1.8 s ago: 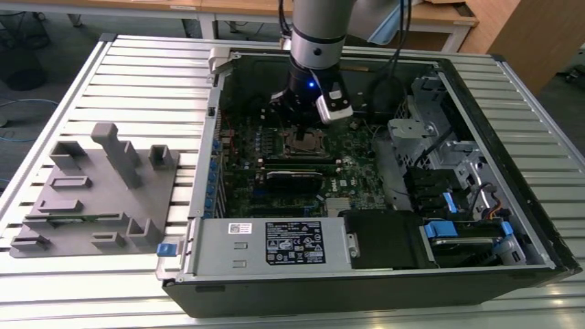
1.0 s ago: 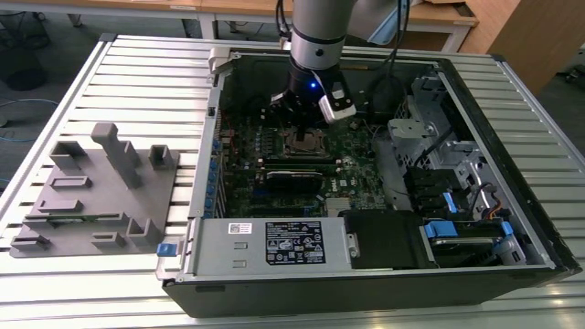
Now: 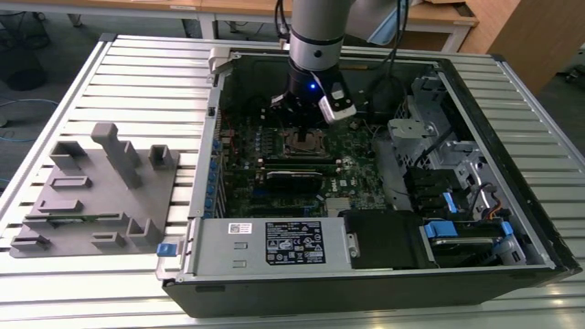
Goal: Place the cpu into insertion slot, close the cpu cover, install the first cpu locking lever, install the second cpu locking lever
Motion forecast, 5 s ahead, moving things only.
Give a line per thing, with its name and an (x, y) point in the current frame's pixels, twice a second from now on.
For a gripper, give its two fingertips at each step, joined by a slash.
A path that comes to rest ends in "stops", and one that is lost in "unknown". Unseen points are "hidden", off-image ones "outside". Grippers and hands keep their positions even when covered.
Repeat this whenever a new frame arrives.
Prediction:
gripper: (303, 145)/(303, 145) (303, 145)/(303, 145) (300, 146)/(300, 146) (297, 146)/(297, 146) (294, 147)/(293, 147) stops

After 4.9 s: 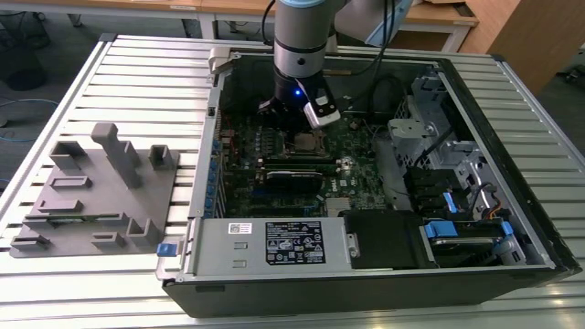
gripper: (292, 149)/(292, 149) (292, 149)/(292, 149) (293, 146)/(292, 146) (293, 143)/(293, 143) (293, 143)/(293, 143) (298, 143)/(297, 143) (306, 143)/(306, 143) stops

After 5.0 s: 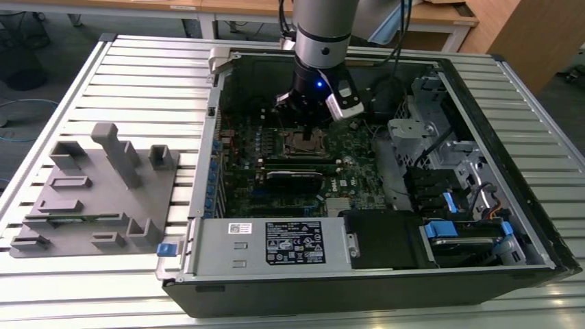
gripper: (308, 144)/(308, 144) (308, 144)/(308, 144) (308, 142)/(308, 142) (309, 138)/(309, 138) (309, 137)/(309, 137) (309, 136)/(309, 136) (307, 136)/(307, 136) (301, 137)/(301, 137) (295, 137)/(295, 137) stops

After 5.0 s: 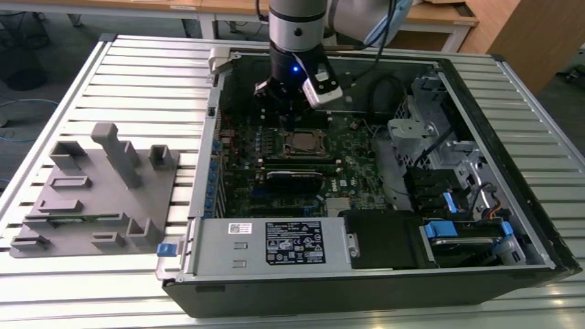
gripper: (292, 136)/(292, 136) (292, 133)/(292, 133) (293, 132)/(292, 132) (291, 132)/(291, 132) (286, 133)/(286, 133) (282, 133)/(282, 133) (280, 133)/(280, 133) (280, 132)/(280, 132) stops

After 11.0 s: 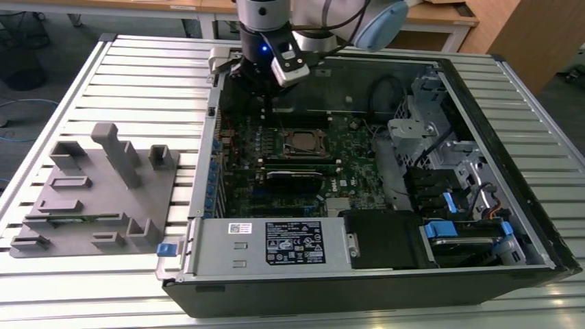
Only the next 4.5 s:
metal cpu locking lever: (279, 119) (280, 118) (281, 117) (282, 117) (283, 117) (284, 116) (284, 116) (284, 116) (292, 118) (300, 121)
gripper: (271, 118)/(271, 118) (274, 118)/(273, 118) (277, 118)/(277, 118) (280, 118)/(280, 118) (281, 118)/(281, 118) (282, 118)/(282, 118) stops

